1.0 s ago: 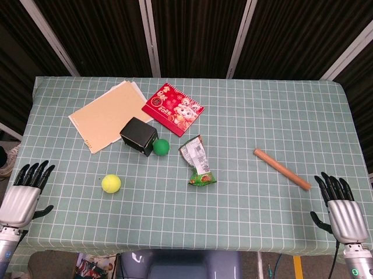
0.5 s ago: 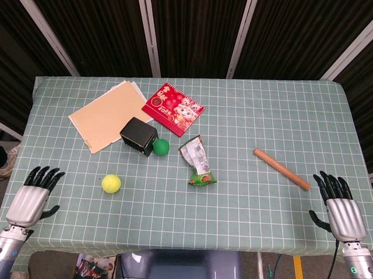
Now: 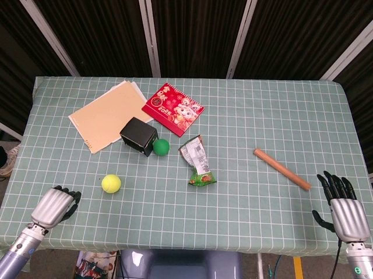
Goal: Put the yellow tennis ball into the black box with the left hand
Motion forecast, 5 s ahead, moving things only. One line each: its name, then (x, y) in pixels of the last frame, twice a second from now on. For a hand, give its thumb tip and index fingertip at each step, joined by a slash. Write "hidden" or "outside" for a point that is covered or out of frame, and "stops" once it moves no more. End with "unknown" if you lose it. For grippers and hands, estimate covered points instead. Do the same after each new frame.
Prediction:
yellow tennis ball: (111, 184) (111, 184) (111, 183) (113, 179) (115, 173) (120, 167) (127, 160) (132, 155) (136, 149) (136, 144) (137, 140)
left robot hand: (76, 205)/(79, 194) (97, 210)/(103, 199) (102, 207)/(108, 195) (106, 201)/(112, 190) (108, 194)/(114, 183) (111, 188)/(117, 178) (116, 184)/(123, 173) (118, 181)/(128, 167) (121, 181)/(133, 161) (123, 179)/(138, 156) (123, 174)/(137, 151)
right robot hand: (314, 211)/(318, 175) (318, 210)/(325, 173) (322, 209)/(329, 172) (324, 208)/(332, 172) (325, 208)/(333, 171) (325, 207)/(333, 171) (325, 207)/(334, 171) (327, 207)/(336, 170) (327, 207)/(337, 171) stops

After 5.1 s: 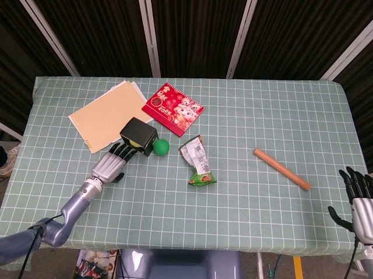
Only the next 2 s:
left robot hand: (123, 173)/(137, 150) (126, 169)/(138, 146) (116, 178)/(129, 152) (85, 196)/(90, 162) (59, 204)/(52, 166)

